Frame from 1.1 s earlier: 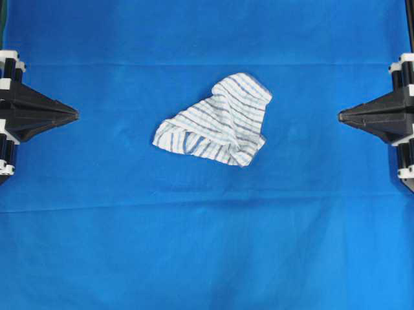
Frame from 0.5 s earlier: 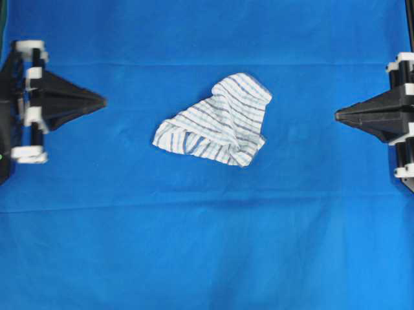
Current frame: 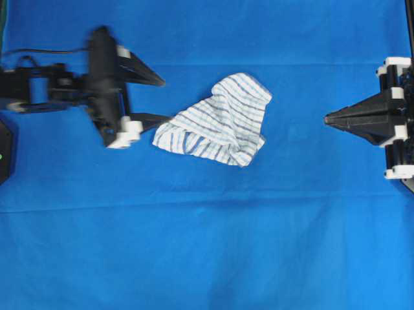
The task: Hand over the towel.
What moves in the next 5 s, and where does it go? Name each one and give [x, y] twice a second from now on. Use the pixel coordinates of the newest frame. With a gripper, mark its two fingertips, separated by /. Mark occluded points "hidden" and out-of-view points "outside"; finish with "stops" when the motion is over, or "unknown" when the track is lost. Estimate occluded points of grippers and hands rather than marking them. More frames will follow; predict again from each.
blue-striped white towel: [221, 123] [221, 123] [218, 118] [204, 110] [189, 112] [182, 117] [180, 119] [179, 121] [185, 119] [218, 115] [226, 114]
robot's left gripper: [166, 74]/[174, 121] [186, 98]/[194, 136] [193, 112]/[193, 115] [184, 83]/[185, 87] [162, 87]/[162, 93] [163, 89]/[163, 94] [165, 91]/[165, 96] [170, 93]/[170, 98] [173, 97]/[173, 103] [156, 70]/[157, 128] [115, 62]/[114, 123]
robot's right gripper: [322, 137]/[321, 122] [314, 136]/[313, 122] [312, 132]/[312, 117] [312, 131]/[312, 117] [312, 132]/[312, 117] [272, 148]/[272, 93] [182, 151]/[185, 97] [174, 144]/[177, 104] [176, 133]/[177, 114] [213, 132]/[213, 112] [267, 128]/[267, 107]

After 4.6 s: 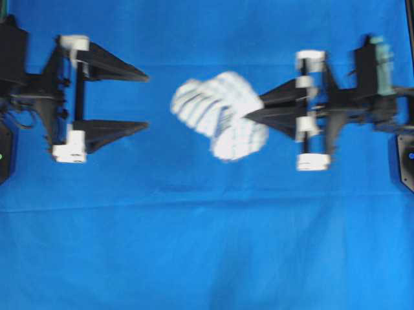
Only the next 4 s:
blue-striped white towel: [224, 114] [226, 114] [227, 116] [226, 122] stops
robot's left gripper: [146, 68]/[146, 127] [115, 62]/[114, 123] [117, 64]/[116, 124] [117, 66]/[116, 126] [123, 71]/[122, 129] [124, 72]/[124, 129] [124, 71]/[123, 129] [124, 68]/[124, 125] [72, 64]/[71, 124]
robot's right gripper: [231, 131]/[231, 111] [260, 128]/[260, 107] [218, 128]/[221, 113] [223, 143]/[225, 129] [222, 143]/[224, 128] [218, 141]/[226, 98] [267, 121]/[271, 66] [280, 122]/[284, 67] [331, 121]/[333, 65]

